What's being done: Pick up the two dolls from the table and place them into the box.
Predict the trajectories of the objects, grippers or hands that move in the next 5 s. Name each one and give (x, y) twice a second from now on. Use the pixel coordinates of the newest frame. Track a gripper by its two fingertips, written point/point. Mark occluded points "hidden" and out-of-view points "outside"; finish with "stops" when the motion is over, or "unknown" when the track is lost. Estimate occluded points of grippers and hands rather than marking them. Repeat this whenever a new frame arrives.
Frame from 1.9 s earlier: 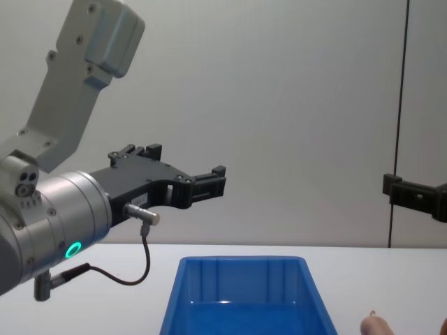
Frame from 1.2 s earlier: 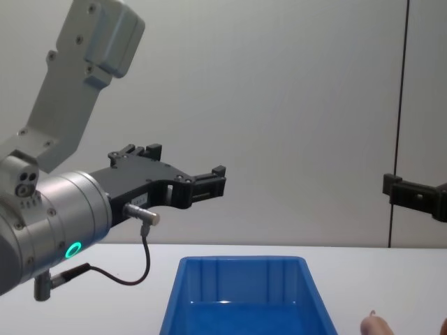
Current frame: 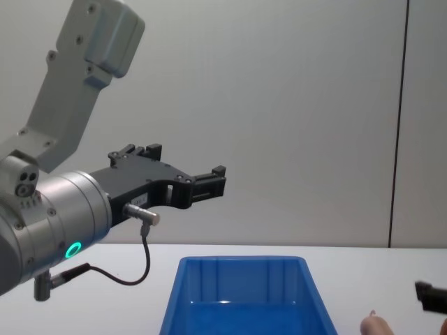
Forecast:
brown toy lion: (444, 329) hidden (444, 329) (446, 331) (441, 301) (400, 248) (322, 271) (284, 308) (288, 332) (286, 332) (284, 332)
right gripper: (420, 290)/(446, 265) (434, 320)/(446, 294) outside outside (439, 309)/(446, 300) (387, 254)/(406, 244) (311, 263)/(339, 248) (256, 280)/(298, 258) (267, 287)/(321, 260) (308, 295)/(366, 271) (334, 322)/(392, 302)

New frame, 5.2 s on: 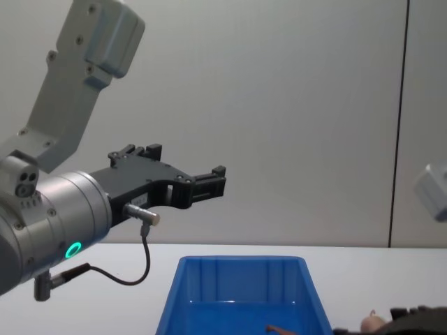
pink toy pig: (377, 329) (375, 328) (373, 328) (348, 308) (317, 283) (276, 273) (227, 311) (218, 312) stops
left gripper: (156, 151)/(220, 174) (156, 151)/(220, 174) (156, 151)/(220, 174) (156, 151)/(220, 174) (156, 151)/(220, 174) (156, 151)/(220, 174) (156, 151)/(220, 174) (156, 151)/(220, 174) (133, 167)/(198, 191) (95, 192)/(161, 219) (57, 217)/(124, 248)
right gripper: (339, 334)/(397, 316) (352, 334)/(397, 325) (365, 334)/(398, 333) (340, 306)/(370, 302) (306, 269)/(336, 261) (269, 241)/(302, 228) (262, 254)/(310, 234) (287, 259)/(342, 235) (319, 262)/(374, 238) (335, 263)/(391, 239) (351, 264)/(407, 239)

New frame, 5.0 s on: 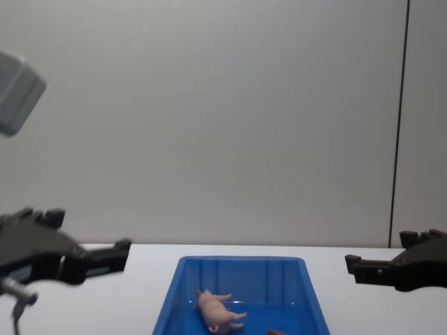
blue toy figure: hidden hidden hidden hidden hidden hidden hidden (96, 318) (117, 259) (171, 232) (243, 327)
left gripper: (57, 217)/(124, 248) (43, 276)/(109, 306) (58, 313)/(123, 334) (69, 334)/(133, 334) outside outside outside (80, 315)/(100, 325) (99, 255)/(118, 265) (154, 225)/(177, 238) (176, 193)/(221, 219)

